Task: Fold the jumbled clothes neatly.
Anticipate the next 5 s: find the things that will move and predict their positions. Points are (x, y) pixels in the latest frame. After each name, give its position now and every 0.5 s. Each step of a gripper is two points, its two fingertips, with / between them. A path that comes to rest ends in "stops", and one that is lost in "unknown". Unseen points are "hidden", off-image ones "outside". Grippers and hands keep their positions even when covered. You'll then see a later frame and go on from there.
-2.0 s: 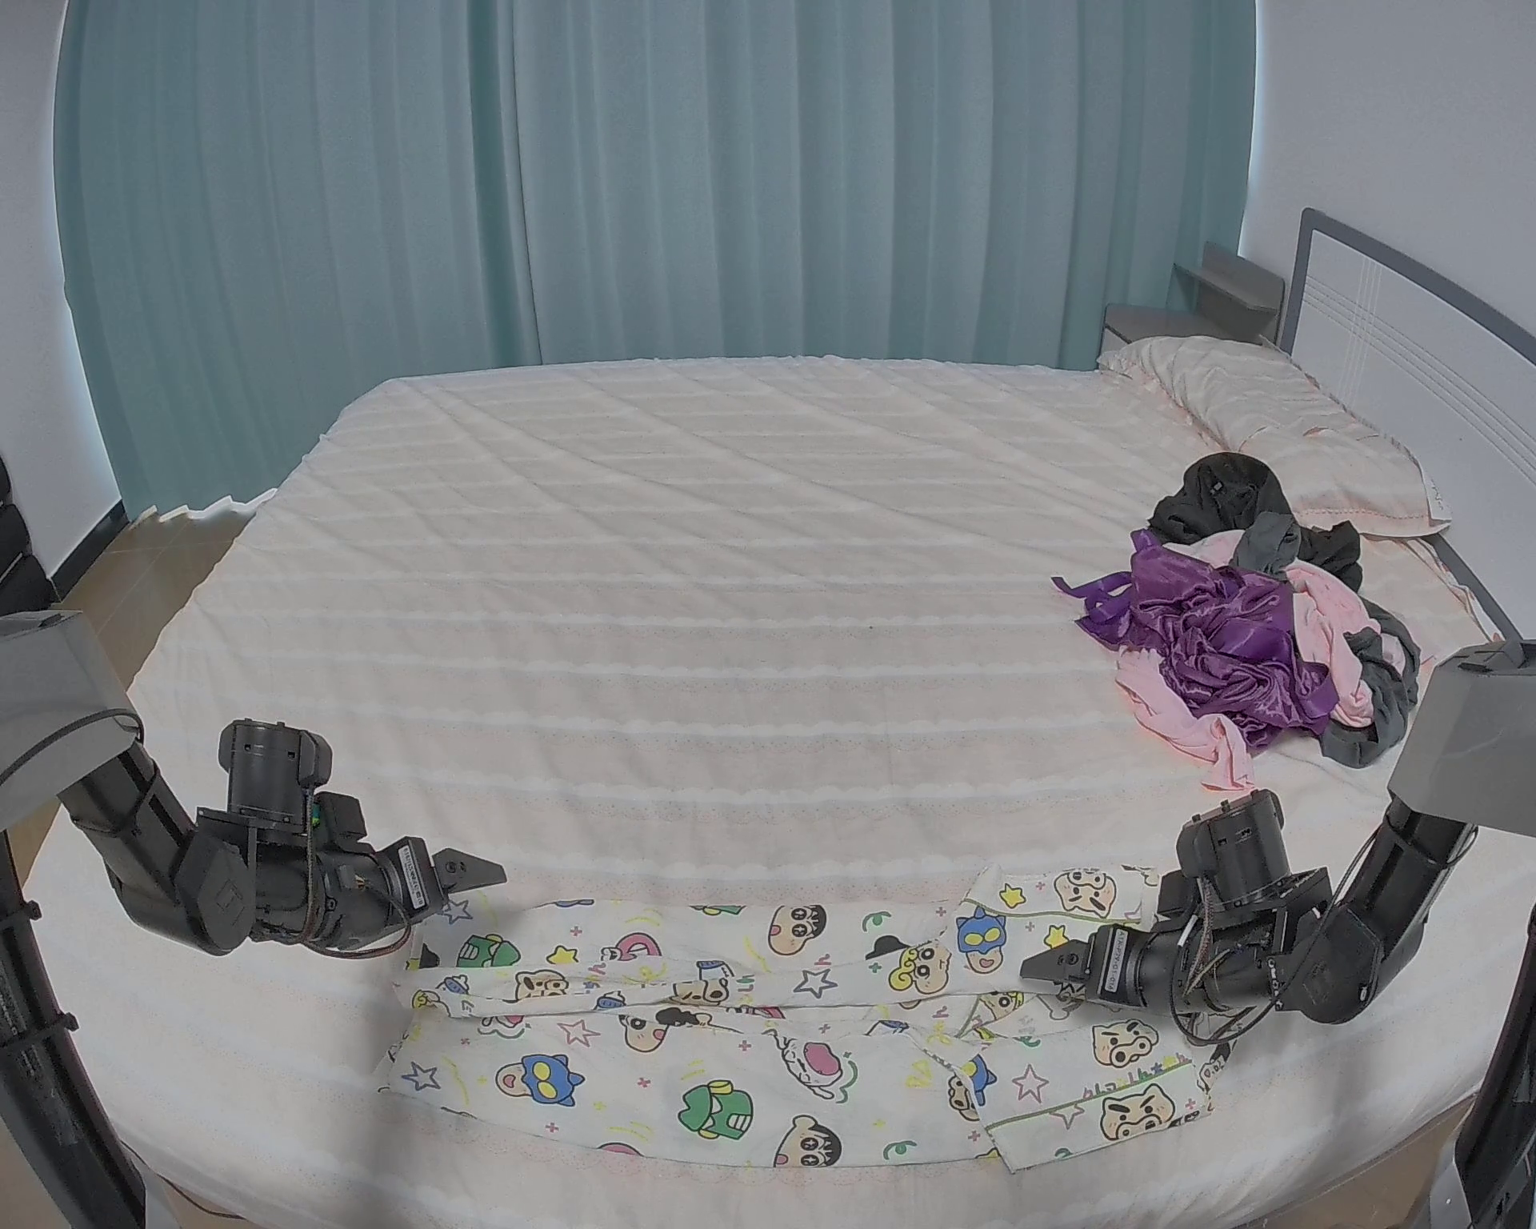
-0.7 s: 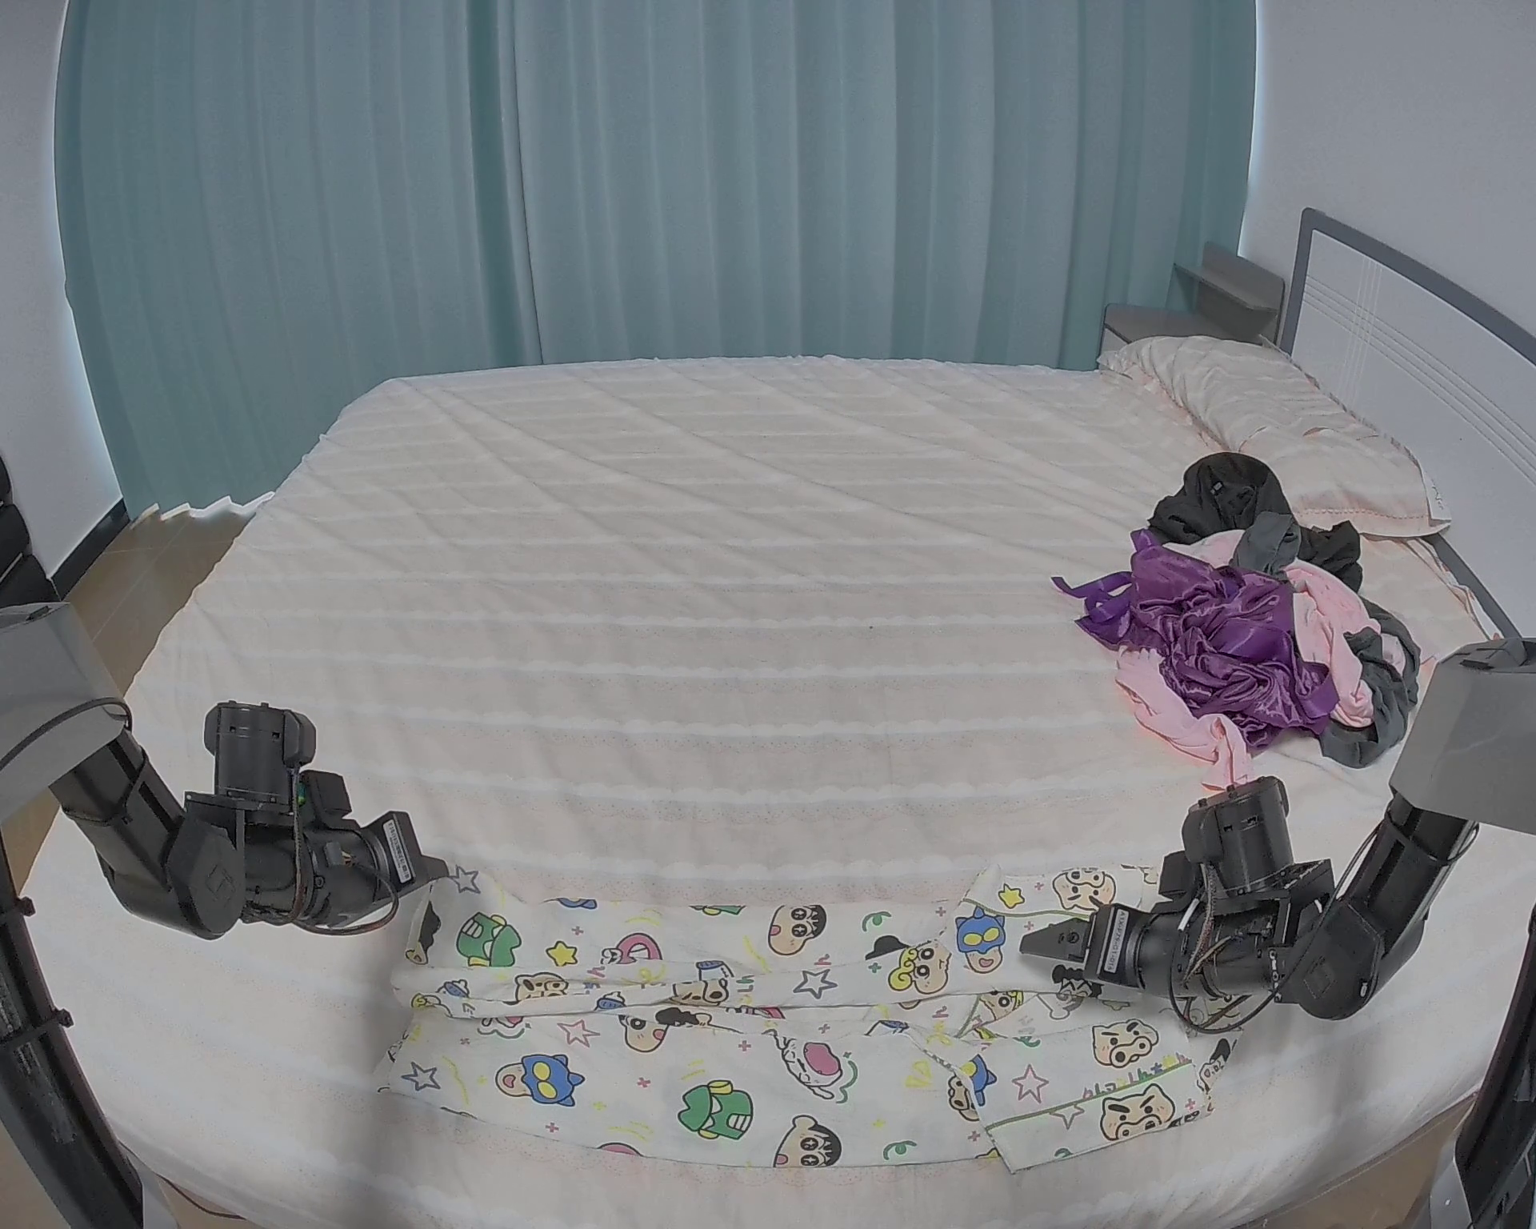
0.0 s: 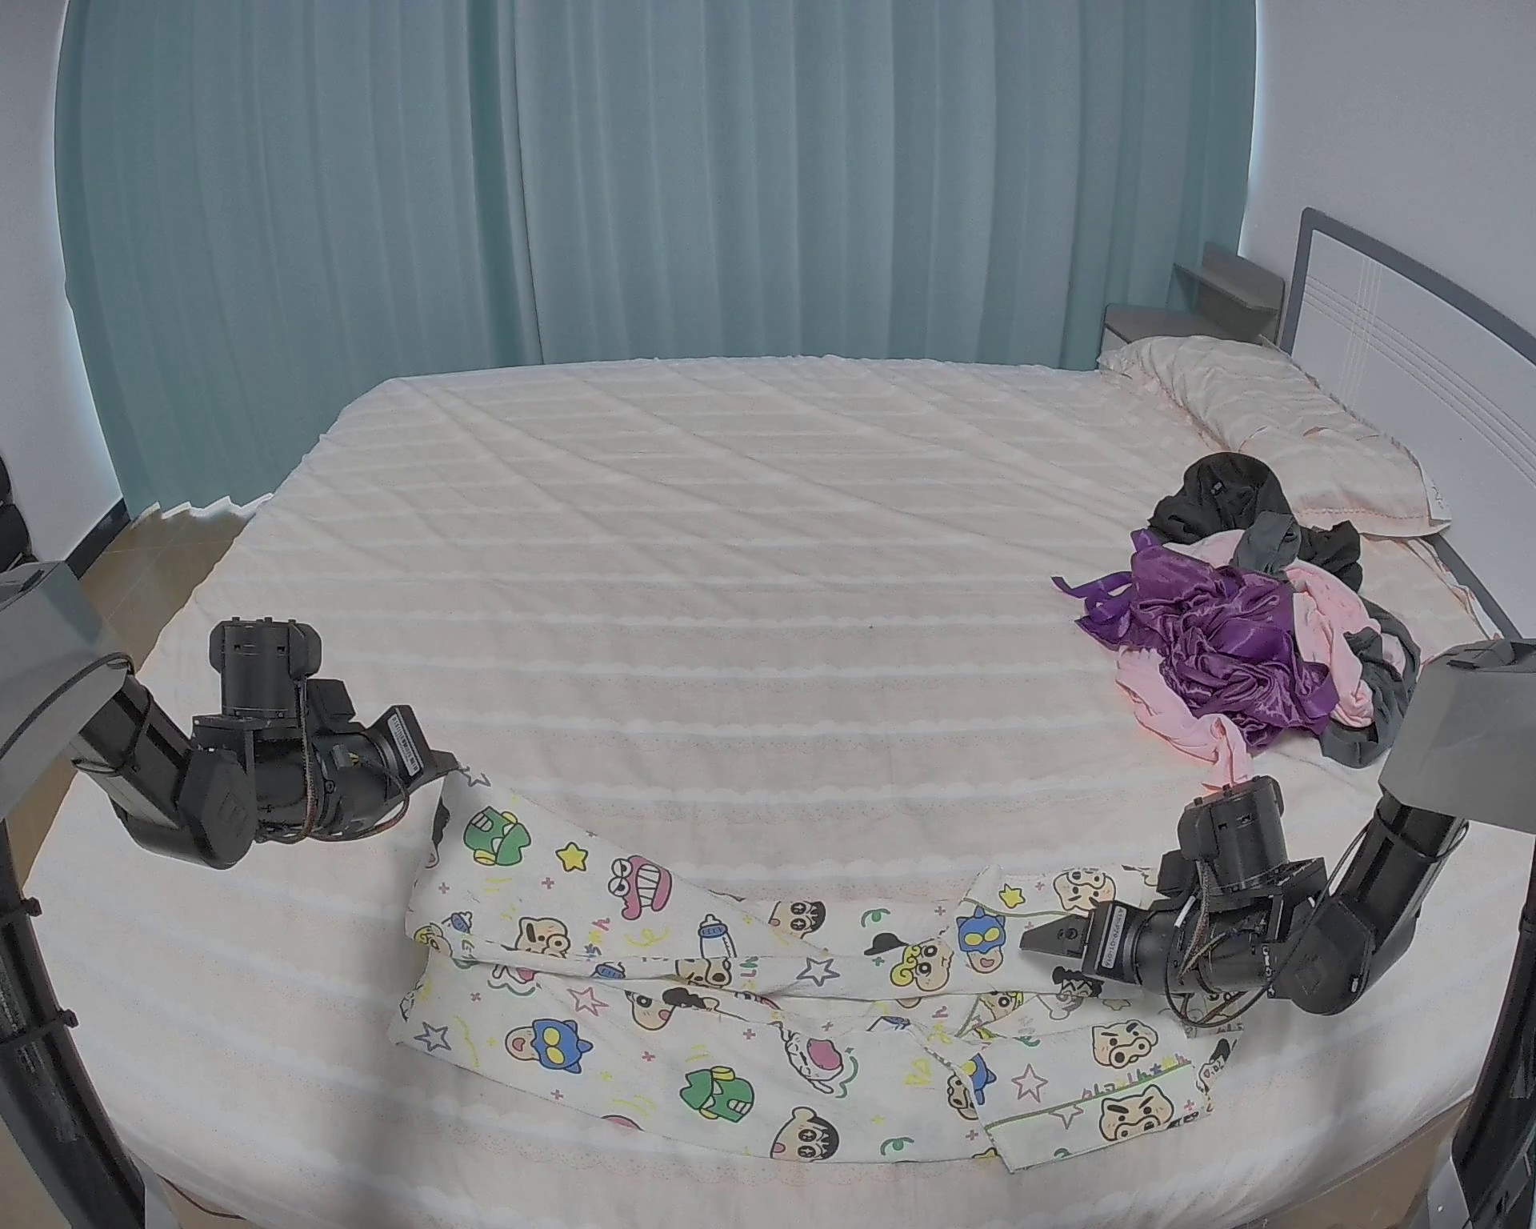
robot's left gripper: (449, 765)/(452, 763) (425, 821)/(471, 788) (419, 895)/(491, 845) (420, 978)/(492, 939) (447, 954)/(450, 952) (417, 969)/(463, 945) (408, 955)/(483, 916) (430, 933)/(434, 931) (426, 839)/(430, 838) (461, 710)/(465, 708) (472, 744)/(476, 742)

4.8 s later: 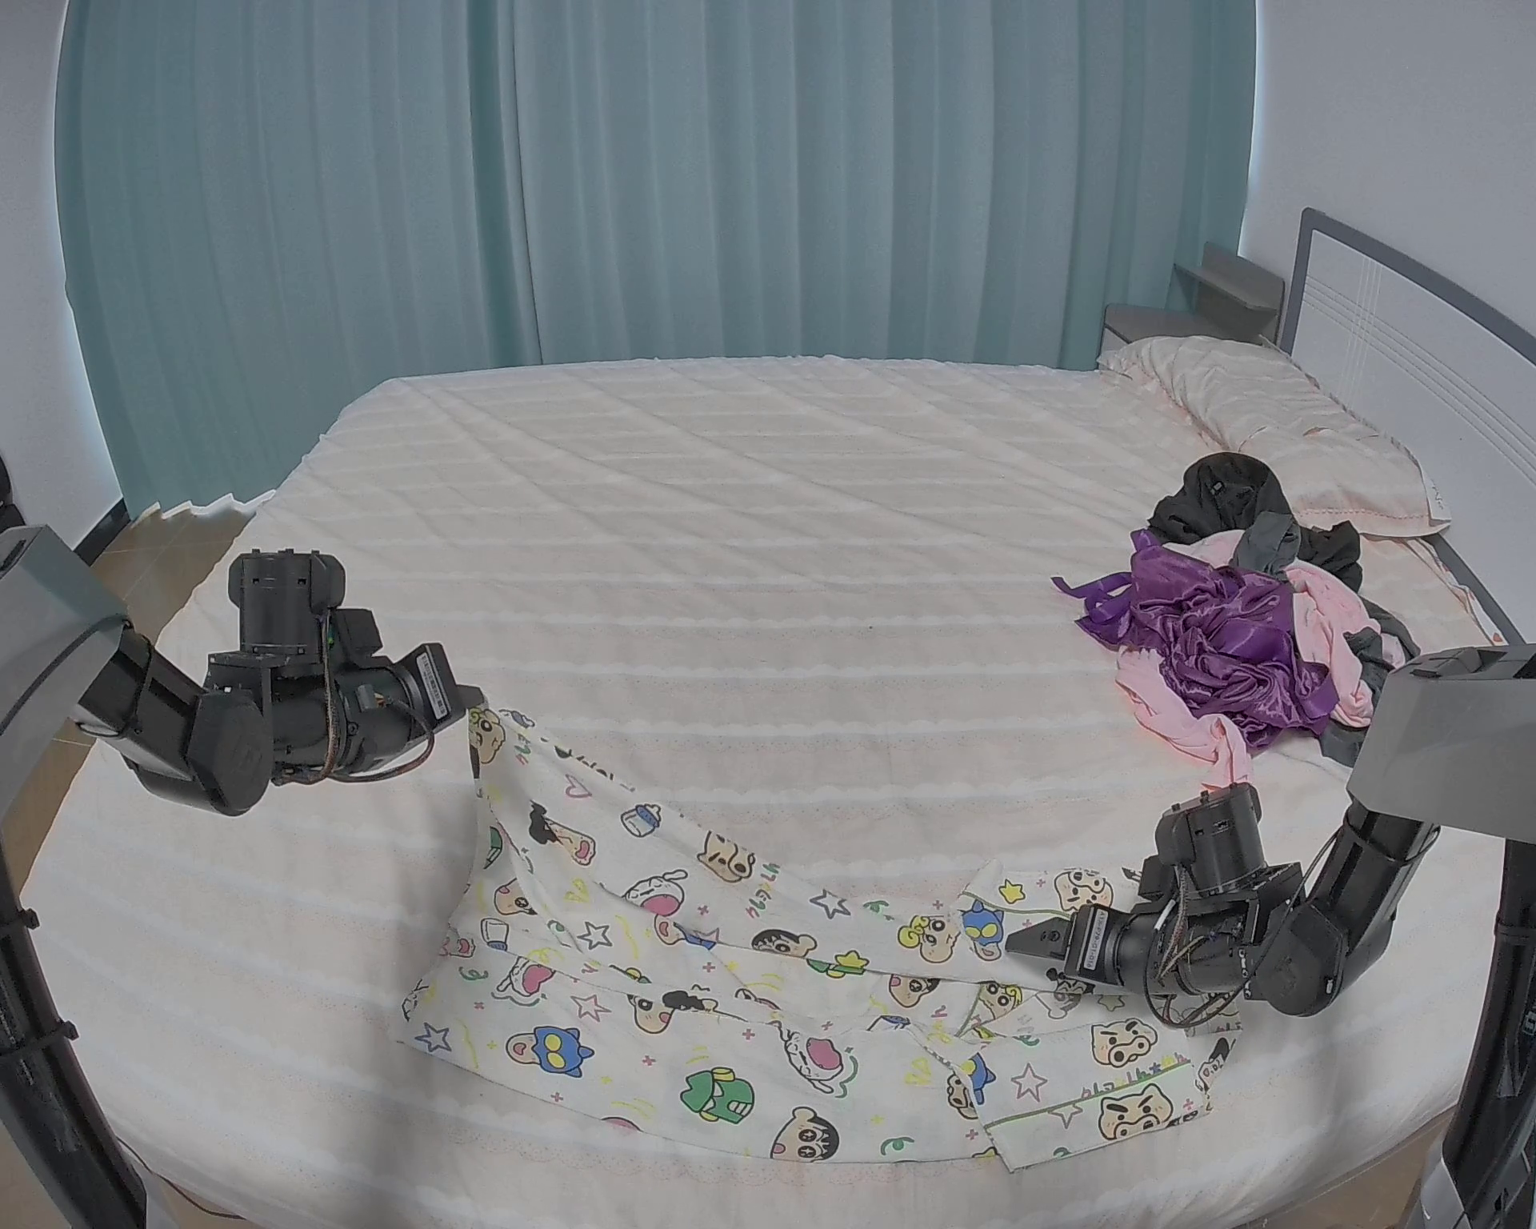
white cartoon-print shirt: (790, 979) (801, 1000) stops
robot's left gripper: (473, 699)/(477, 697) (444, 816)/(447, 814) (408, 890)/(412, 889) (419, 907)/(422, 905) (421, 914)/(425, 913) (422, 911)/(425, 910) (420, 905)/(423, 904) (416, 898)/(420, 897) (416, 909)/(420, 908) (369, 920)/(452, 893) (426, 929)/(515, 925)
robot's right gripper: (1012, 941)/(1098, 967) (1014, 944)/(1099, 970) (1019, 949)/(1104, 974) (1061, 936)/(1141, 972) (1069, 928)/(1145, 967) (1097, 949)/(1108, 954) (1136, 959)/(1139, 961) (1164, 979)/(1167, 981) (1158, 1004)/(1162, 1005) (1119, 987)/(1199, 1013) (1150, 951)/(1231, 979)

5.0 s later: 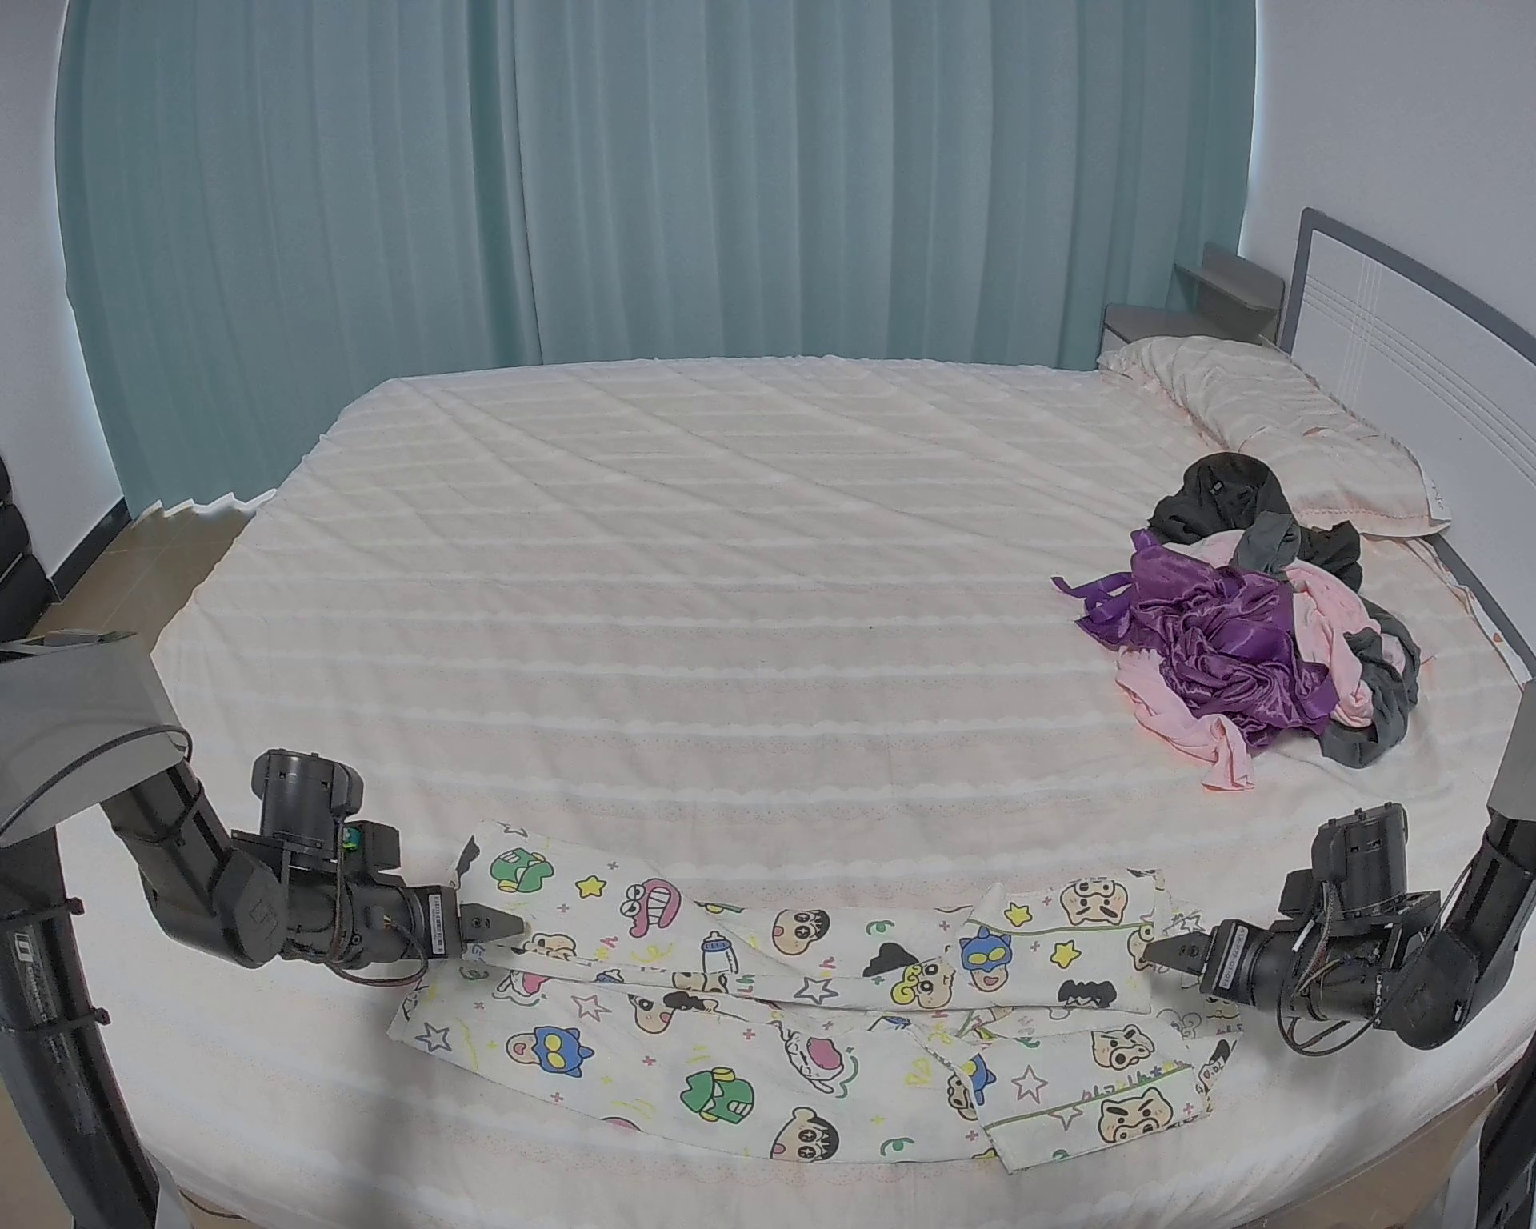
white cartoon-print shirt: (809, 1008) (809, 1008) (806, 1008) (787, 1001) (689, 1005) (590, 1008) (586, 1003) (653, 994) (725, 994) (736, 996) (747, 997)
robot's left gripper: (426, 929)/(515, 925) (454, 944)/(543, 943) (501, 949)/(507, 948) (450, 930)/(456, 929) (356, 905)/(361, 903) (214, 888)/(218, 886) (254, 860)/(259, 858) (472, 869)/(480, 868) (735, 890)/(745, 888) (813, 878)/(823, 876) (770, 891)/(927, 854)
robot's right gripper: (1150, 951)/(1231, 979) (1166, 953)/(1247, 977) (1178, 938)/(1257, 965) (1179, 936)/(1257, 964) (1178, 937)/(1257, 964) (1175, 940)/(1253, 967) (1175, 938)/(1253, 964) (1172, 935)/(1251, 961) (1162, 941)/(1243, 964) stops

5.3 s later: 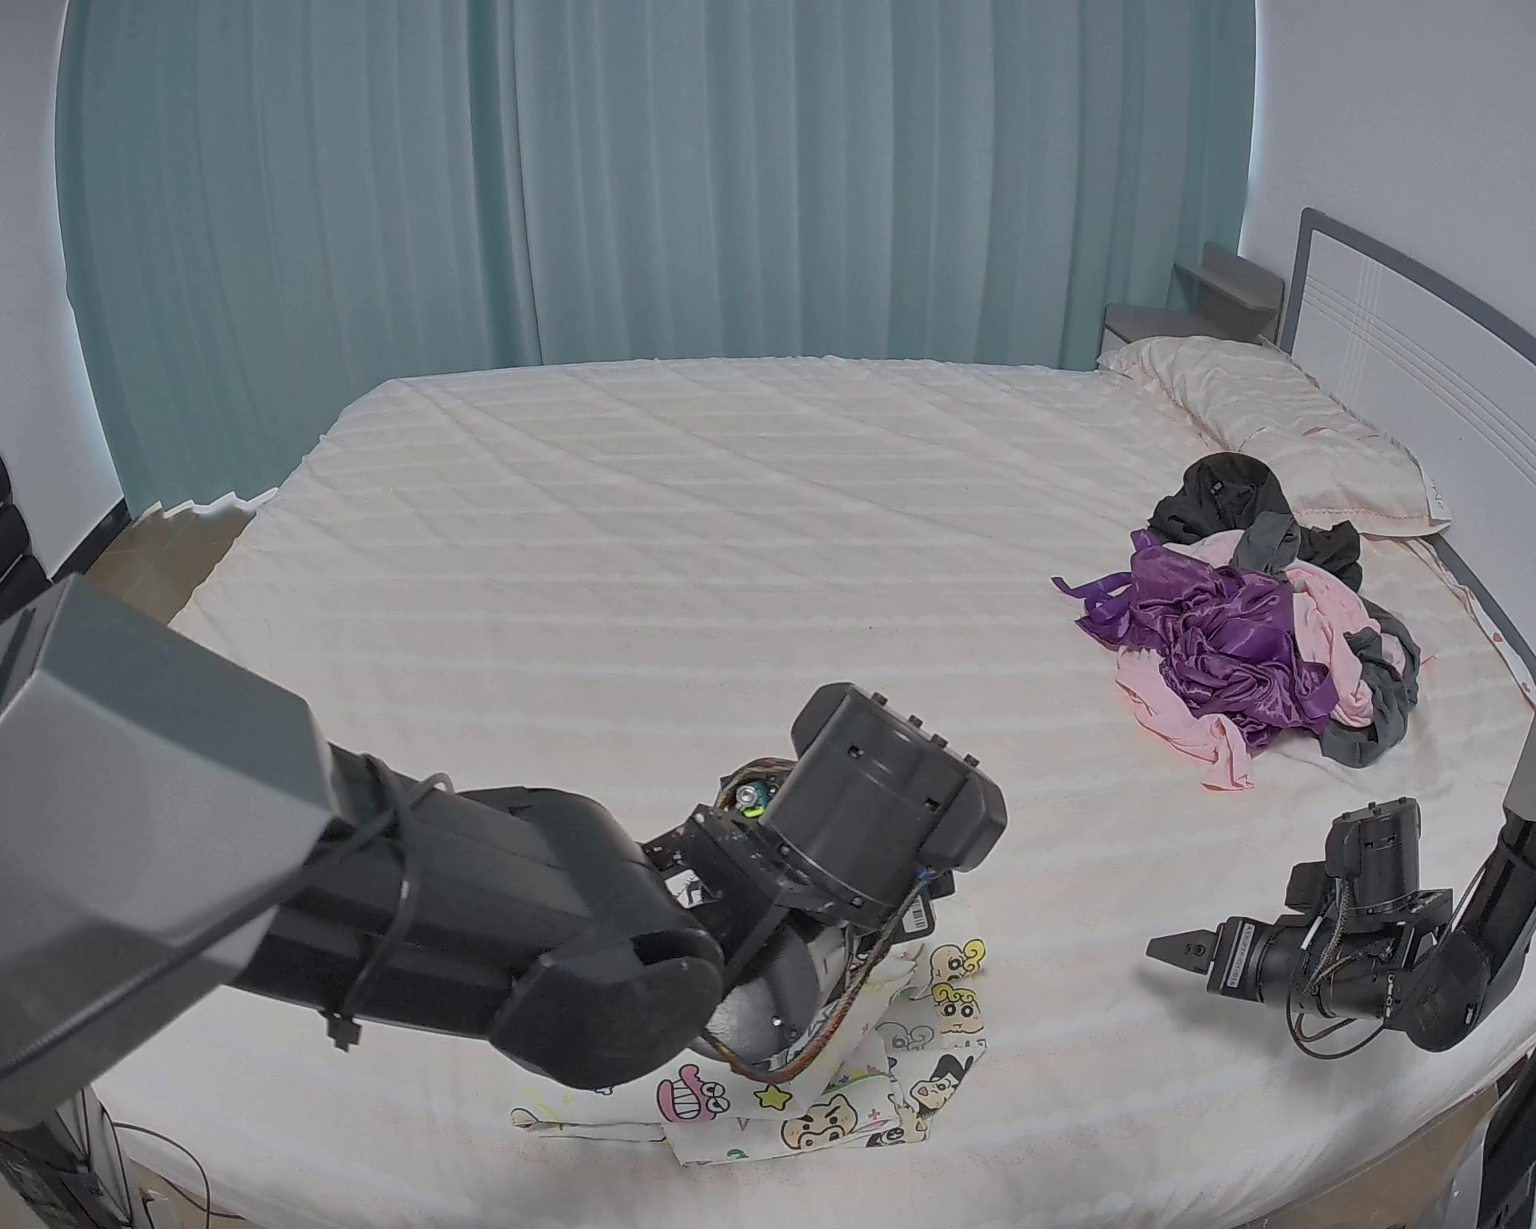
white cartoon-print shirt: (754, 999) (754, 999) (752, 954) (790, 940) (838, 936) (891, 942) (895, 951) stops
robot's left gripper: (759, 893)/(918, 853) (585, 954)/(725, 892) (487, 999)/(573, 910) (459, 995)/(536, 902) (452, 996)/(527, 903) (471, 1014)/(547, 923) (475, 1020)/(553, 930) (475, 1022)/(553, 933) stops
robot's right gripper: (1154, 946)/(1235, 968) (1143, 954)/(1226, 973) (1123, 973)/(1209, 987) (1117, 978)/(1204, 991) (1113, 953)/(1199, 967) (1045, 945)/(1131, 961) (1017, 963)/(1102, 976) (1065, 996)/(1069, 996) (1109, 1018)/(1113, 1018) (1095, 1010)/(1154, 1012) (1053, 816)/(1143, 841)

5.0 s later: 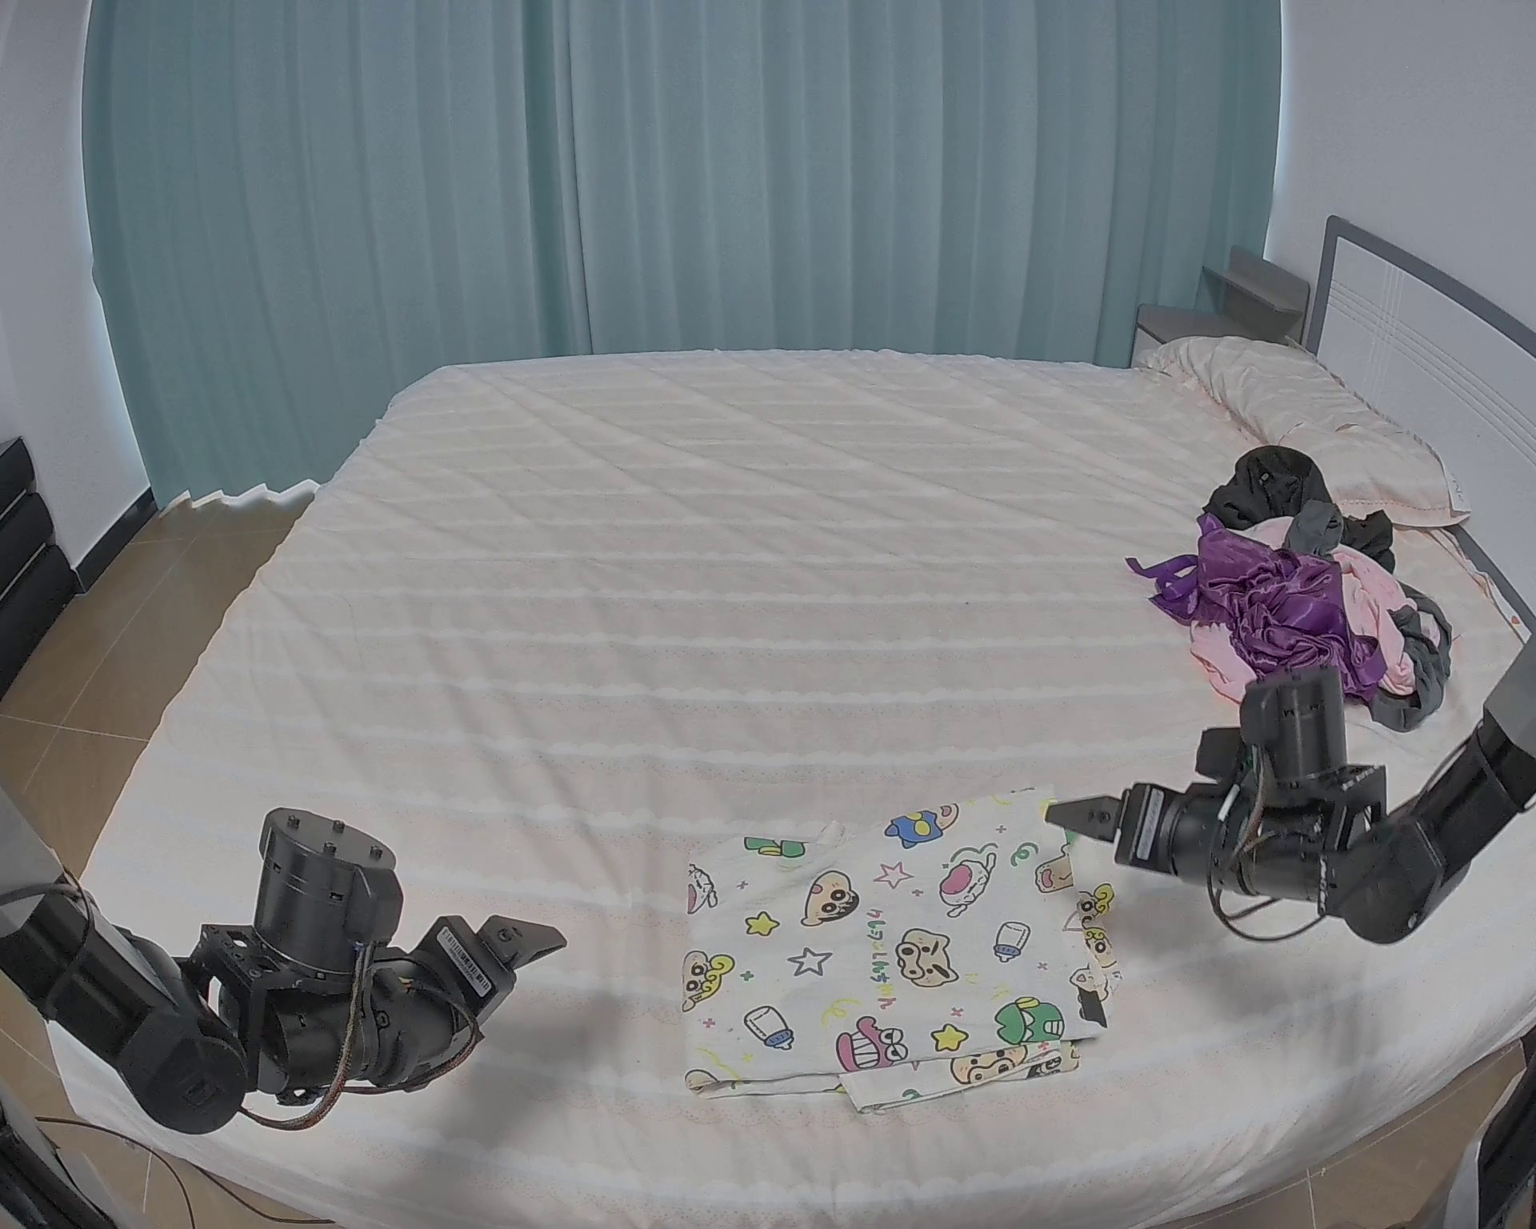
robot's left gripper: (479, 1030)/(558, 942) (480, 1032)/(559, 945) (480, 1034)/(560, 948) (480, 1034)/(560, 948) (480, 1035)/(560, 948) (484, 1042)/(565, 957) (492, 1059)/(576, 977) stops
robot's right gripper: (1053, 816)/(1143, 841) (980, 786)/(1069, 814) (996, 798)/(1030, 808) (1042, 807)/(1046, 808) (1026, 780)/(1101, 821) (1037, 906)/(1126, 939) (1022, 997)/(1112, 1027) (1020, 993)/(1105, 1035) (1060, 999)/(1069, 1003) (1090, 1017)/(1094, 1019) (1107, 1032)/(1111, 1034)

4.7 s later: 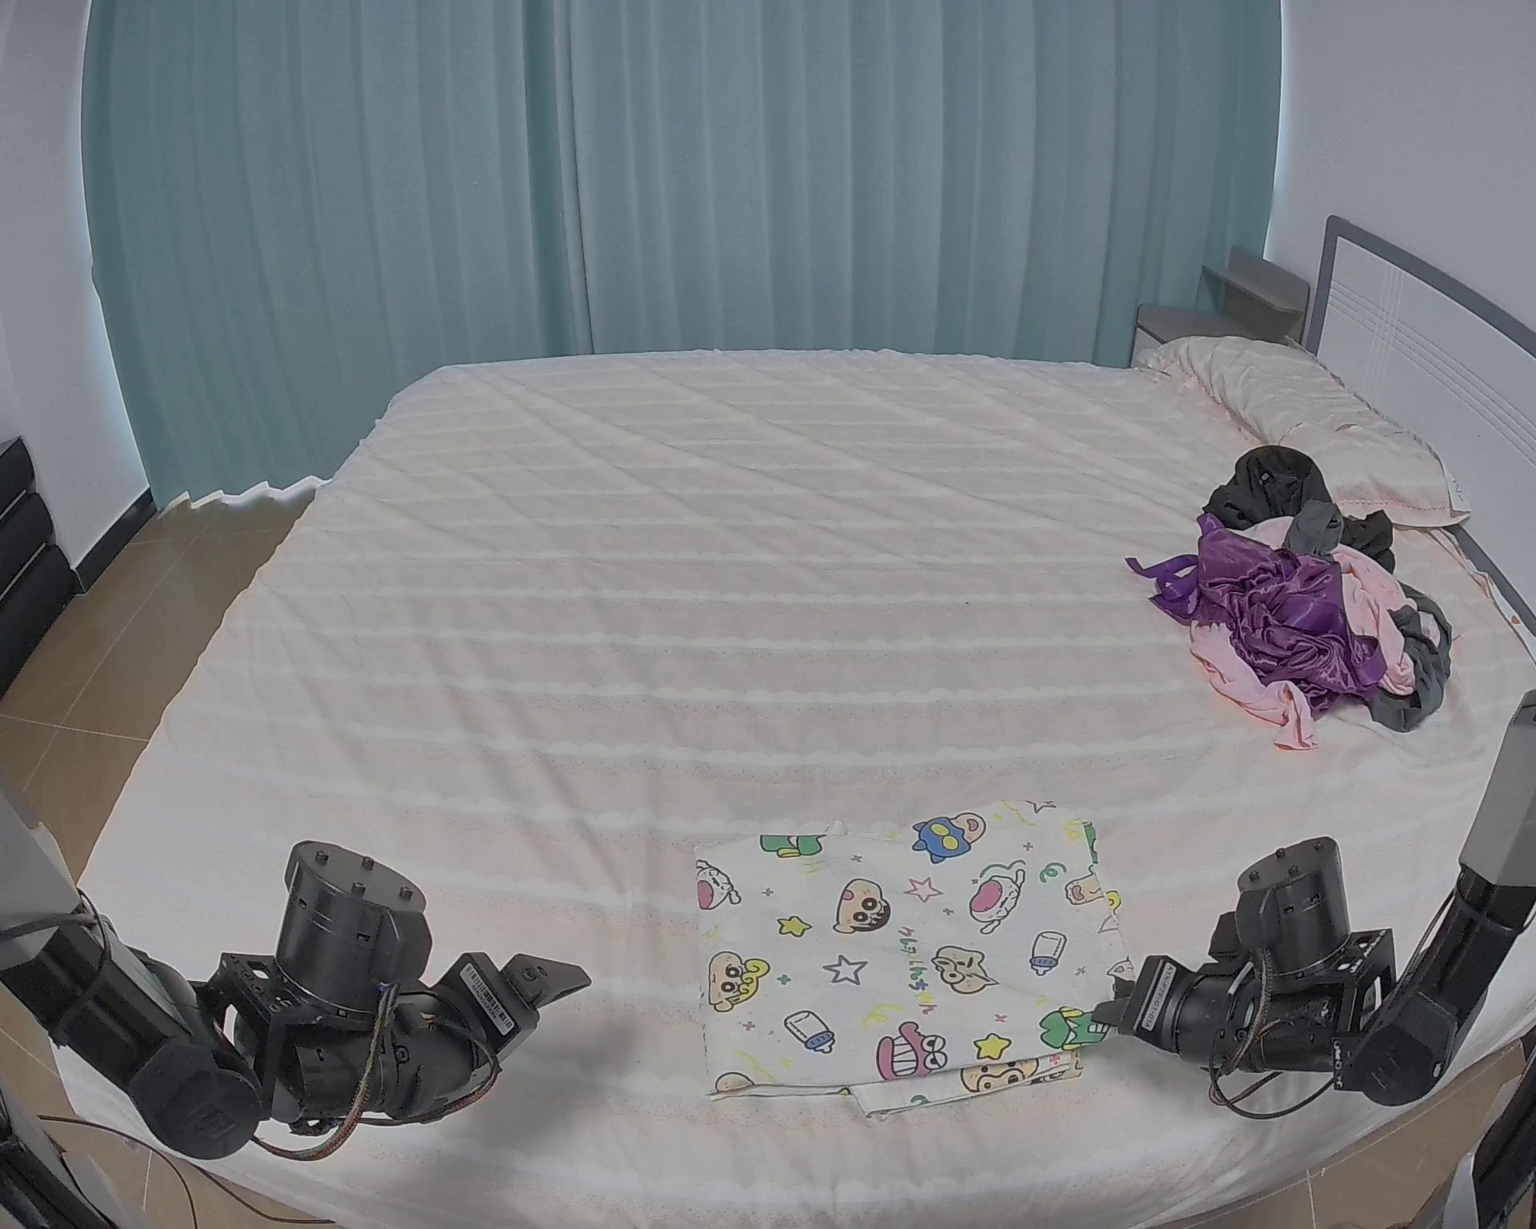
robot's left gripper: (497, 1063)/(582, 981) (497, 1063)/(582, 981) (497, 1063)/(582, 981) (497, 1064)/(582, 982) (497, 1067)/(583, 986) (497, 1067)/(583, 986) (497, 1067)/(583, 987) (510, 1048)/(598, 970) (603, 954)/(708, 904) (684, 956)/(789, 924) (711, 967)/(816, 938)
robot's right gripper: (1099, 1010)/(1103, 1012) (1107, 1047)/(1113, 1049) (1074, 929)/(1152, 973) (1027, 808)/(1105, 853) (1016, 799)/(1081, 836) (1072, 822)/(1075, 824) (1087, 812)/(1089, 814) (1067, 794)/(1136, 846) (1058, 887)/(1132, 929) (1027, 935)/(1105, 962) (999, 931)/(1076, 958)

